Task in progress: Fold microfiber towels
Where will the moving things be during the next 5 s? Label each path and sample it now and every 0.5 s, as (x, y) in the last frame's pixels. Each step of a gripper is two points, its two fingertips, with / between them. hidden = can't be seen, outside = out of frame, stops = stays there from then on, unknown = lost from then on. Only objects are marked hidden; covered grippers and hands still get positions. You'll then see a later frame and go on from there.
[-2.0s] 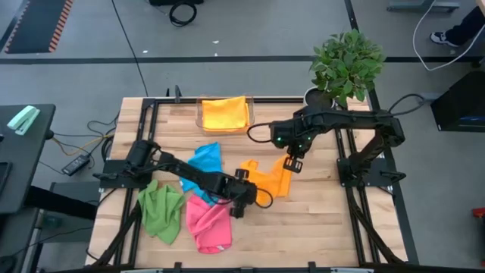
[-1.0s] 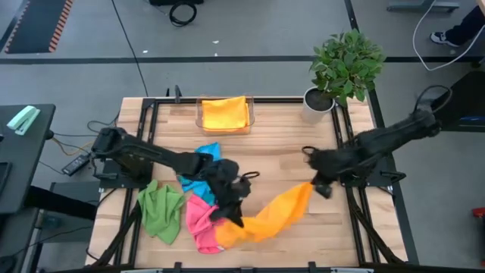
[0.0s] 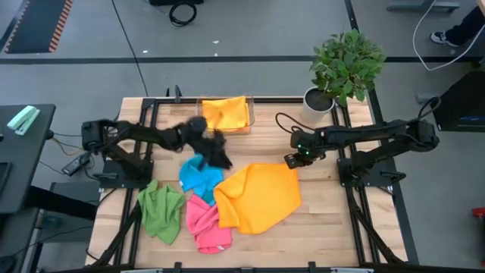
orange microfiber towel: (258, 196) (258, 196) (258, 196) (258, 196) (258, 196) (258, 196) (258, 194) (260, 186) (262, 168) (266, 173) (271, 208)
robot's left gripper: (232, 167)/(230, 170) (240, 188)/(238, 196) (236, 190)/(236, 201) (242, 191)/(242, 195) (239, 195)/(239, 203) (235, 188)/(235, 200) (236, 193)/(236, 193) (238, 187)/(239, 187) (237, 144)/(237, 145) (236, 217)/(236, 217) (235, 248)/(235, 248)
robot's right gripper: (295, 166)/(295, 166) (294, 166)/(294, 166) (295, 166)/(295, 166) (297, 167)/(297, 167) (297, 167)/(297, 167) (297, 167)/(297, 167) (297, 167)/(297, 167) (310, 177)/(310, 177) (322, 134)/(322, 134) (321, 206)/(321, 206) (326, 242)/(326, 242)

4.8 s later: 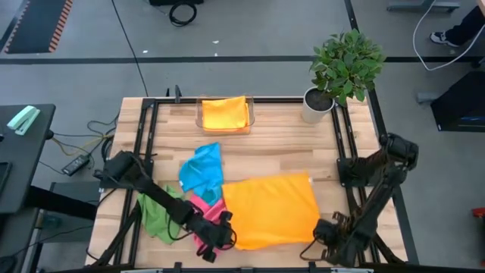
orange microfiber towel: (271, 210) (271, 205) (270, 201) (270, 198) (271, 196) (274, 198) (278, 199) (281, 201) (281, 201) (282, 202) (284, 207)
pink microfiber towel: (209, 224) (209, 224) (209, 224) (209, 224) (209, 224) (209, 225) (210, 225) (210, 226) (205, 224) (186, 219) (188, 220)
robot's left gripper: (235, 244)/(235, 245) (238, 220)/(238, 220) (234, 203)/(235, 204) (233, 197)/(235, 199) (221, 191)/(225, 197) (236, 209)/(236, 210) (247, 230)/(248, 230) (259, 229)/(260, 230) (210, 228)/(210, 229) (187, 221)/(187, 221) (222, 229)/(222, 230)
robot's right gripper: (325, 241)/(325, 241) (320, 204)/(320, 204) (308, 175)/(308, 175) (306, 171)/(309, 168) (303, 181)/(310, 177) (305, 203)/(305, 203) (322, 193)/(322, 193) (310, 190)/(310, 190) (269, 220)/(269, 220) (250, 235)/(250, 235) (269, 255)/(269, 254)

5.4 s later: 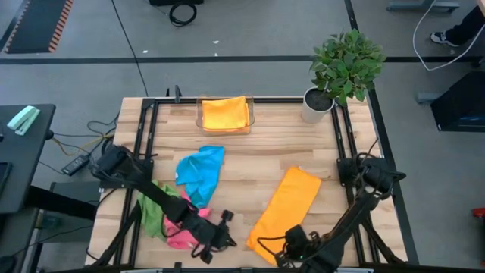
orange microfiber towel: (285, 215) (285, 215) (285, 215) (285, 210) (287, 206) stops
robot's left gripper: (236, 245)/(235, 246) (258, 236)/(258, 236) (256, 239)/(256, 239) (254, 245)/(254, 245) (260, 241)/(260, 241) (266, 233)/(266, 234) (262, 239)/(262, 239) stops
robot's right gripper: (286, 247)/(286, 246) (293, 222)/(293, 222) (308, 206)/(308, 206) (308, 194)/(309, 194) (306, 184)/(306, 184) (293, 218)/(293, 218) (287, 242)/(287, 242) (293, 244)/(293, 244) (294, 244)/(294, 244) (289, 240)/(289, 240) (287, 235)/(287, 235)

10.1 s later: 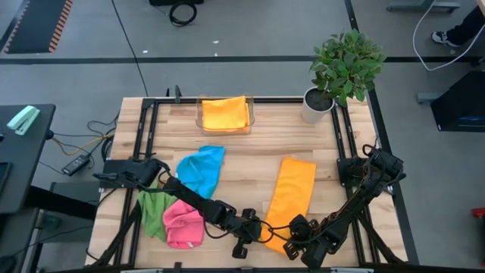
orange microfiber towel: (289, 206) (289, 206) (289, 206) (289, 206) (289, 206) (288, 207) (288, 207) (288, 207) (285, 211) (281, 216) (281, 216)
robot's left gripper: (256, 240)/(256, 240) (256, 241)/(256, 241) (256, 241)/(256, 241) (255, 241)/(255, 241) (255, 240)/(255, 241) (255, 240)/(255, 241) (255, 239)/(255, 240) (254, 238)/(254, 239) (251, 248)/(251, 248) (247, 253)/(248, 254) (248, 252)/(248, 253)
robot's right gripper: (291, 241)/(291, 240) (285, 235)/(285, 235) (290, 237)/(291, 237) (294, 237)/(294, 237) (291, 237)/(291, 237) (286, 248)/(286, 248) (287, 248)/(287, 248) (292, 249)/(292, 249) (302, 215)/(303, 215) (308, 182)/(308, 182) (305, 176)/(305, 176)

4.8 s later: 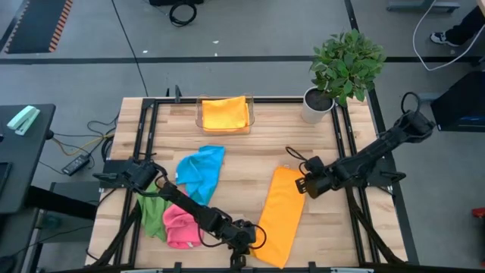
robot's left gripper: (248, 252)/(248, 253) (249, 251)/(249, 252) (249, 251)/(249, 252) (249, 250)/(249, 252) (250, 250)/(250, 251) (250, 246)/(250, 250) (249, 252)/(245, 258) (260, 241)/(253, 251) (258, 243)/(249, 254) (254, 247)/(245, 257) (251, 252)/(242, 261)
robot's right gripper: (305, 179)/(305, 179) (308, 173)/(308, 173) (311, 171)/(311, 171) (307, 179)/(307, 179) (312, 178)/(313, 178) (301, 194)/(301, 194) (295, 230)/(295, 230) (292, 236)/(292, 236) (292, 236)/(293, 236) (285, 239)/(285, 239) (280, 232)/(280, 232)

